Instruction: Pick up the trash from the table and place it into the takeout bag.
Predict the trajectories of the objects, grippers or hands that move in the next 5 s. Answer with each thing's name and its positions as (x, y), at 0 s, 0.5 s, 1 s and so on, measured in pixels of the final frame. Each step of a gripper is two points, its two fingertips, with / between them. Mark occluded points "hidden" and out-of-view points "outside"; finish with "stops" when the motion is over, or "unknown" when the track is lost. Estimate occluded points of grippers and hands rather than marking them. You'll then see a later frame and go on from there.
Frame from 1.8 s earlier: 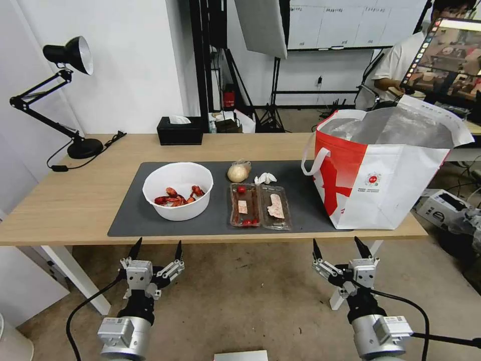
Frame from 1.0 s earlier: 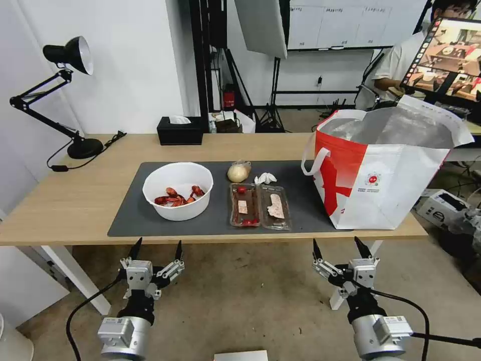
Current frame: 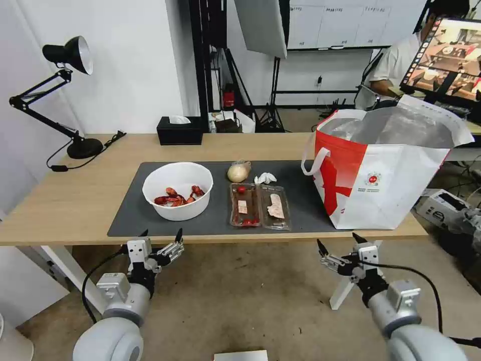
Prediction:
robot's left gripper: (146, 233)/(182, 230) (151, 233)/(186, 231) (152, 233)/(187, 231) (153, 222)/(188, 222) (147, 218)/(182, 219) (132, 215)/(170, 214) (130, 220)/(167, 218) (133, 224)/(170, 224) (131, 227)/(168, 227) stops
robot's right gripper: (354, 236)/(318, 242) (354, 226)/(319, 234) (349, 222)/(315, 225) (333, 220)/(311, 208) (310, 227)/(303, 202) (285, 230)/(278, 204) (275, 231)/(269, 205) (272, 235)/(266, 208) (270, 234)/(265, 208) (269, 233)/(263, 207) (269, 230)/(264, 204)

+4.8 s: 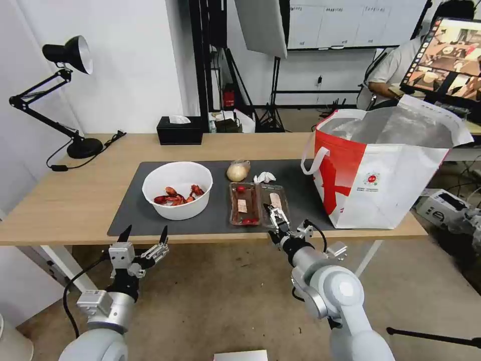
clear plastic clamshell food box: (260, 206) (260, 205) (260, 204) (260, 202) (256, 201) (251, 200) (245, 202) stops
robot's left gripper: (130, 228)/(167, 227) (129, 228)/(166, 227) (128, 228)/(165, 228) (127, 227)/(165, 227) (127, 226)/(165, 225) (126, 226)/(164, 225) (125, 225)/(163, 225) (124, 223)/(163, 222) (126, 218)/(164, 219) (127, 218)/(166, 219) (133, 218)/(170, 219)
robot's right gripper: (269, 232)/(264, 205) (269, 230)/(264, 204) (269, 229)/(265, 203) (275, 223)/(269, 198) (284, 210)/(273, 188) (268, 194)/(254, 175) (250, 205)/(237, 183) (254, 187)/(236, 174) (252, 150)/(229, 167) (240, 168)/(226, 179) (235, 183)/(233, 184)

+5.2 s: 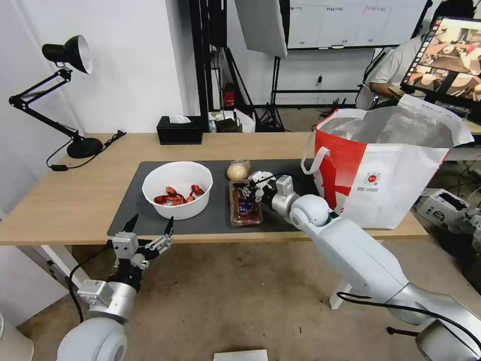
robot's left gripper: (136, 217)/(173, 219) (161, 216)/(193, 221) (193, 219)/(220, 221) (204, 216)/(227, 212) (213, 211)/(233, 204) (220, 213)/(240, 205) (222, 214)/(242, 205) (222, 217)/(242, 208) (227, 215)/(248, 206) (230, 215)/(250, 205) (238, 213)/(247, 209)
robot's right gripper: (235, 185)/(235, 185) (239, 185)/(239, 185) (242, 185)/(242, 185) (242, 184)/(242, 184) (243, 184)/(243, 184) (245, 183)/(245, 183) (245, 184)/(245, 184) (246, 185)/(246, 185) (248, 185)/(248, 185) stops

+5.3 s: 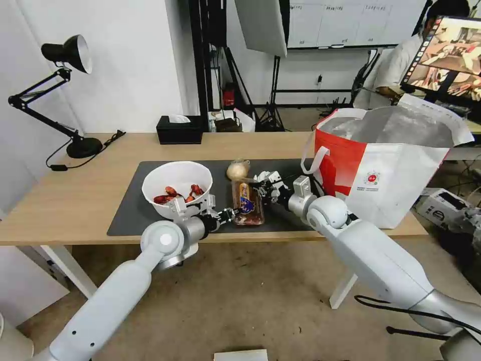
clear plastic clamshell food box: (247, 202) (248, 199) (243, 171) (274, 139) (304, 107) (334, 84) (363, 100) (368, 110) hidden hidden hidden
robot's left gripper: (241, 211)/(242, 210) (242, 207)/(242, 207) (238, 186)/(238, 186) (222, 138)/(222, 138) (258, 102)/(258, 102) (331, 96)/(331, 96) (352, 115)/(352, 115) (349, 115)/(359, 118) (327, 105)/(357, 113) (265, 116)/(299, 125) (208, 151)/(239, 159)
robot's right gripper: (250, 185)/(250, 185) (256, 174)/(256, 174) (297, 172)/(286, 177) (326, 195)/(297, 210) (335, 228)/(303, 242) (326, 242)/(293, 256) (326, 243)/(293, 257) (325, 244)/(293, 257) (326, 243)/(293, 257) (328, 240)/(295, 254) (323, 238)/(290, 252)

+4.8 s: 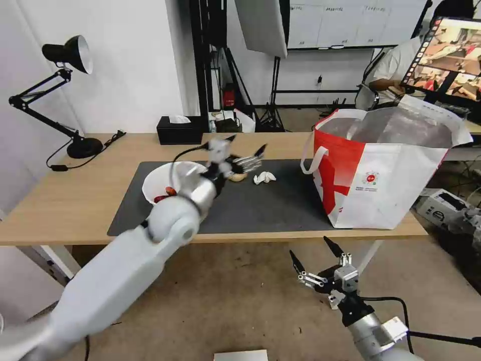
robot's left gripper: (228, 140)/(260, 148) (192, 170)/(224, 179) (168, 197)/(202, 203) (159, 220)/(193, 223) (155, 232)/(188, 234) (154, 232)/(188, 234) (152, 232)/(186, 234) stops
robot's right gripper: (324, 239)/(291, 252) (321, 239)/(288, 253) (327, 239)/(293, 251) (334, 239)/(299, 249) (335, 241)/(300, 250) (335, 241)/(300, 251) (323, 227)/(289, 237) (292, 191)/(263, 202) (275, 175)/(247, 182) (278, 166)/(251, 171) (281, 168)/(255, 172)

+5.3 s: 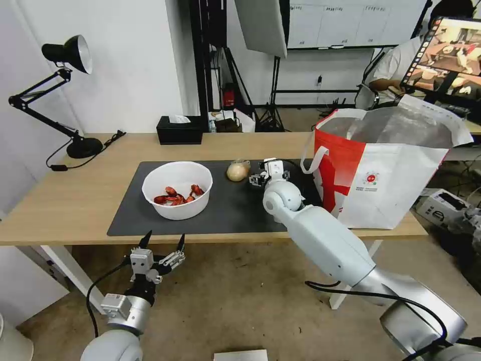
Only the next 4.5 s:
crumpled white tissue: (265, 178) (265, 178) (265, 178) (267, 175) (268, 172) (272, 164) (293, 150) (326, 129) hidden hidden
robot's right gripper: (281, 171)/(255, 175) (280, 172)/(255, 175) (276, 172)/(257, 174) (270, 174)/(265, 175) (269, 170)/(269, 170) (273, 161)/(273, 161) (295, 142)/(295, 142) (331, 126)/(330, 126) (377, 115)/(376, 115) (379, 116)/(354, 119)

